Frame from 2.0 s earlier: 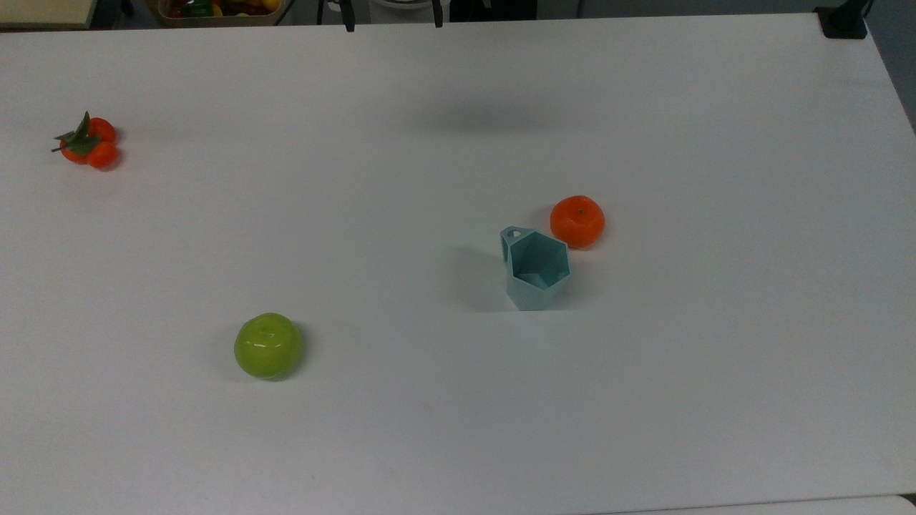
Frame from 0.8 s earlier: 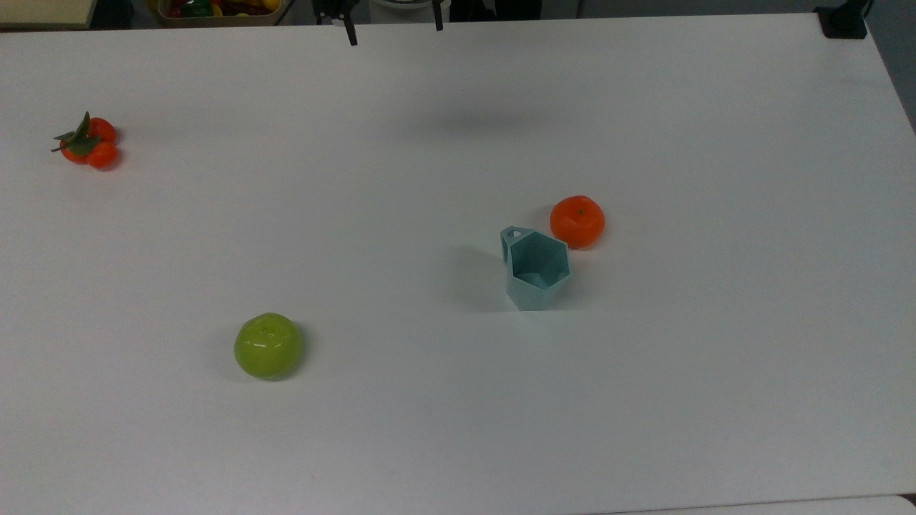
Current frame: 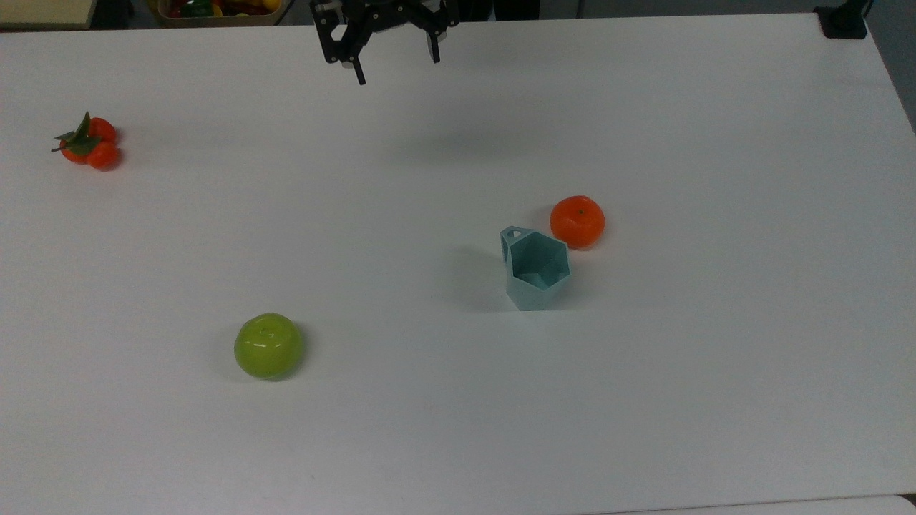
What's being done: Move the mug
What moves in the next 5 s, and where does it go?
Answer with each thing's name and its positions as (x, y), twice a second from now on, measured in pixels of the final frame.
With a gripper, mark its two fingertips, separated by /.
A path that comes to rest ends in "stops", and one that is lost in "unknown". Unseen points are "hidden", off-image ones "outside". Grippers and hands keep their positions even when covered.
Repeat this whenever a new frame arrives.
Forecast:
gripper: (356, 79)/(427, 58) (382, 122)/(442, 103) (416, 153)/(470, 134) (441, 181)/(488, 163) (454, 207)/(499, 188) (471, 228)/(514, 209) (475, 246)/(515, 230) (483, 256)/(513, 243) (492, 255)/(512, 246) (499, 253)/(513, 247) (500, 251)/(515, 245)

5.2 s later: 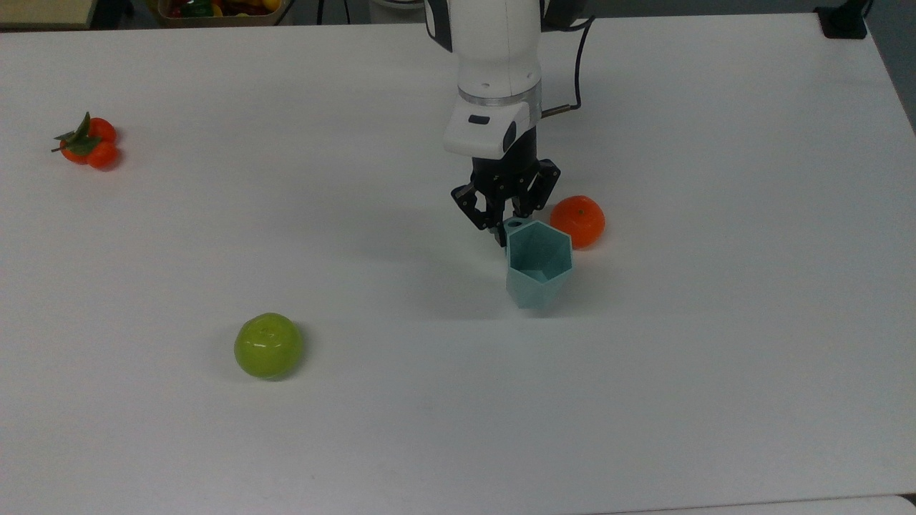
teal hexagonal mug: (538, 262) (526, 217) (474, 156) (412, 121) (371, 115) (349, 131) (335, 148) stops
gripper: (500, 246)/(516, 240) (490, 196)/(509, 191) (451, 131)/(471, 127) (372, 82)/(392, 79) (340, 84)/(358, 81) (314, 106)/(331, 104) (306, 120)/(323, 118) (303, 115)/(329, 113) (282, 98)/(344, 96) (267, 34)/(340, 37) outside

